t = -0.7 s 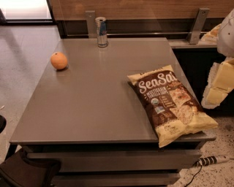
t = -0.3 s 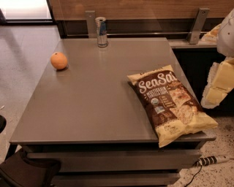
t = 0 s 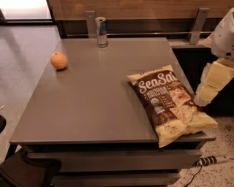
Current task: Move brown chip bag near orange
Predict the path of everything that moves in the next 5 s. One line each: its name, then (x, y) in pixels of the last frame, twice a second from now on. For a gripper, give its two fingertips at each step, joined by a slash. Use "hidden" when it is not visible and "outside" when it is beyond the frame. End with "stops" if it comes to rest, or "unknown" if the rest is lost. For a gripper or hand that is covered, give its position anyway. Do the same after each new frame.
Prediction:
brown chip bag: (171, 104) (171, 104) (171, 104) (171, 104) (171, 104) (173, 103) (174, 101) (174, 101) (177, 100) (181, 94) (178, 81)
robot gripper: (200, 103)/(205, 45) (188, 105)/(204, 58) (174, 111)/(195, 70) (160, 120)/(183, 82) (156, 122)/(178, 90) (155, 121)/(175, 95) (157, 120)/(170, 105) (157, 120)/(170, 106) (161, 118)/(173, 105) (167, 114)/(178, 101) (167, 105)/(178, 92)

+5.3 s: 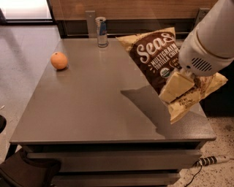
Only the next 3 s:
brown chip bag: (172, 72) (145, 61) (129, 53) (119, 48) (108, 42) (105, 43) (101, 45)
robot gripper: (163, 99)/(174, 86) (142, 91)/(152, 78) (129, 83)/(137, 70) (119, 74)/(126, 62) (110, 65)/(114, 55) (106, 65)/(110, 55) (102, 64)/(106, 54)

